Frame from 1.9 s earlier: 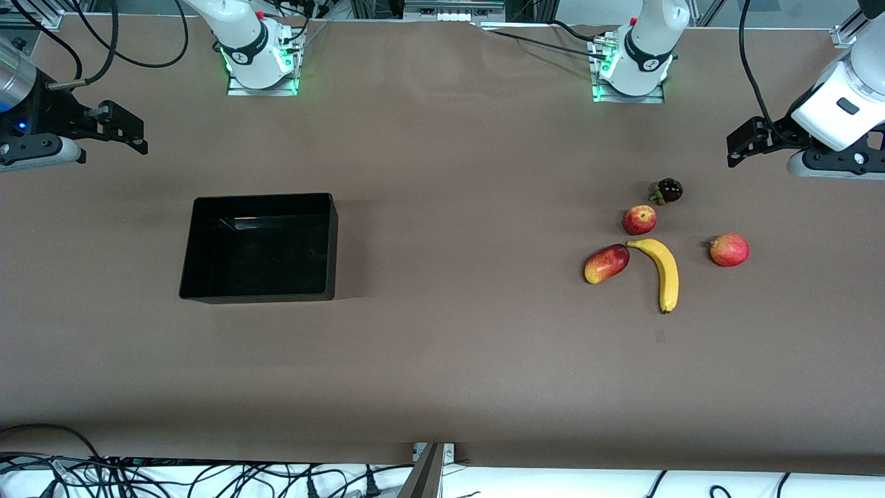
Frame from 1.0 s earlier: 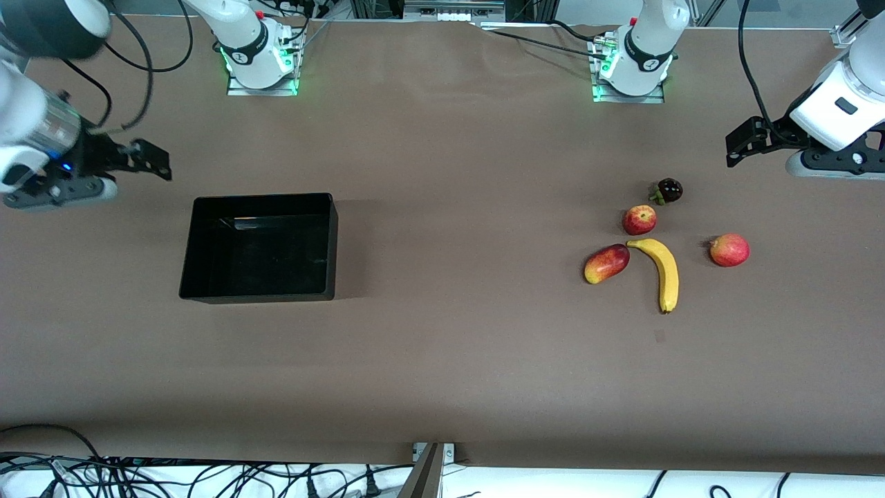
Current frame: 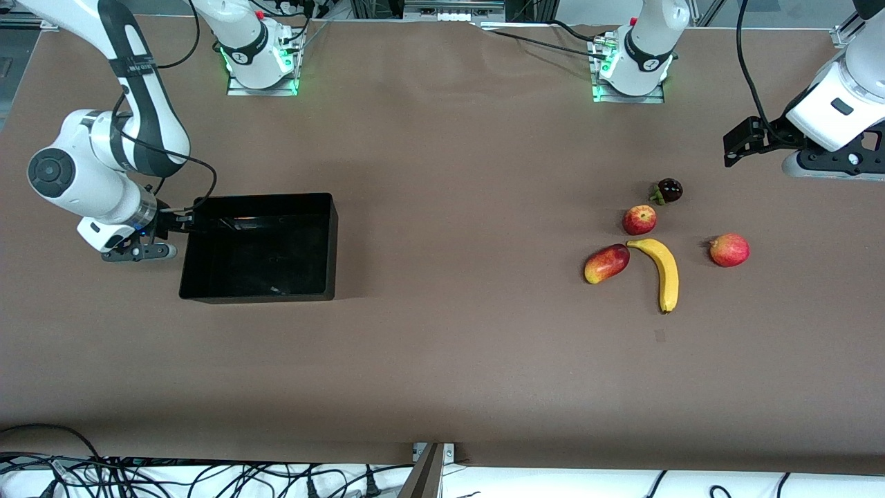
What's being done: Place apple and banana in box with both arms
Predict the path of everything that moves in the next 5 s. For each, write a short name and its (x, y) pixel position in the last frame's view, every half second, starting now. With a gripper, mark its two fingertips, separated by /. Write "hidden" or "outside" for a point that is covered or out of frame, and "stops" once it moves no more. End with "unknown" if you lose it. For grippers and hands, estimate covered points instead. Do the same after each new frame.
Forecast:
black box: (260, 248) (260, 248) (260, 249) (295, 250) (411, 239) (496, 232) (516, 233) stops
red apple: (639, 220) (639, 220) (639, 220) (639, 220) (639, 220) (639, 220) (639, 220) (639, 220) (639, 220) (638, 219) (617, 208)
robot's left gripper: (728, 162)/(785, 165) (728, 162)/(785, 164) (725, 161)/(781, 163) (727, 160)/(782, 162) (726, 158)/(781, 160) (723, 154)/(778, 156) (687, 187)/(734, 189) (645, 223)/(685, 226) (627, 219)/(663, 223) (631, 217)/(655, 220) (604, 210)/(633, 212)
robot's right gripper: (166, 235)/(204, 232) (178, 237)/(210, 235) (195, 240)/(198, 239) (220, 246)/(222, 246) (324, 239)/(326, 238) (438, 221)/(440, 221) (446, 221)/(448, 221) (409, 241)/(439, 242) (284, 235)/(332, 238) (186, 206)/(239, 205) (133, 181)/(184, 181)

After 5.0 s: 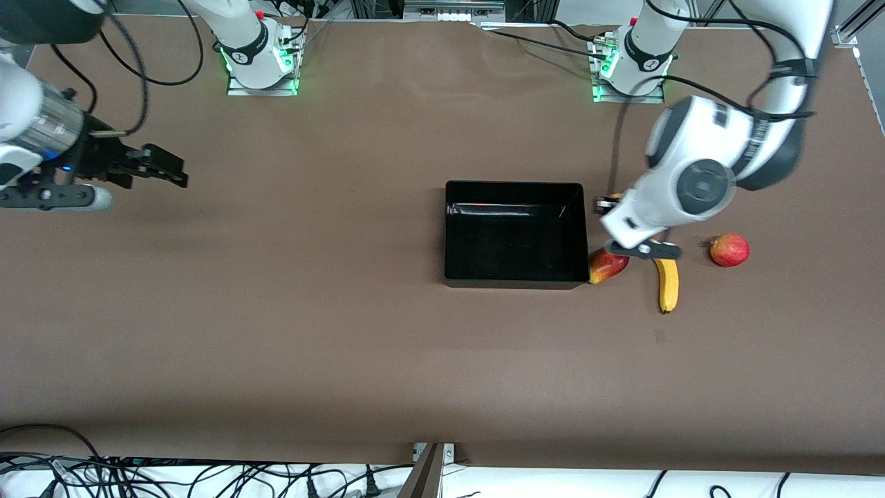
red apple: (617, 208) hidden hidden (545, 219) (545, 219) (545, 219) (545, 219) (545, 219) hidden hidden hidden
yellow banana: (662, 270) (662, 270) (662, 270) (662, 270) (662, 270) (664, 268) (659, 260) (631, 245) (567, 237) (502, 228) (495, 227)
robot's left gripper: (605, 210)/(634, 212) (536, 212)/(562, 213) (530, 217)/(559, 219) (608, 221)/(650, 220) (660, 265)/(699, 261) (664, 271)/(683, 272) (669, 266)/(682, 267) (616, 246)/(631, 250) (506, 230)/(519, 232) (492, 229)/(510, 231) (555, 240)/(597, 242)
robot's right gripper: (134, 182)/(185, 181) (96, 179)/(148, 176) (98, 176)/(151, 173) (96, 179)/(150, 175) (114, 191)/(169, 185) stops

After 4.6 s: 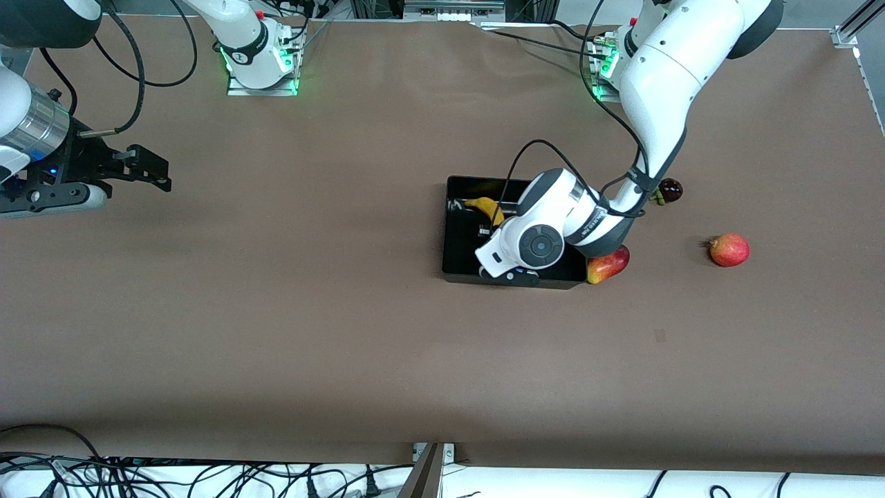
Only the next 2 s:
robot's left gripper: (492, 230)/(512, 233) (572, 238)/(615, 239) (712, 223)/(765, 221) (731, 155)/(790, 150) (721, 161)/(778, 157)

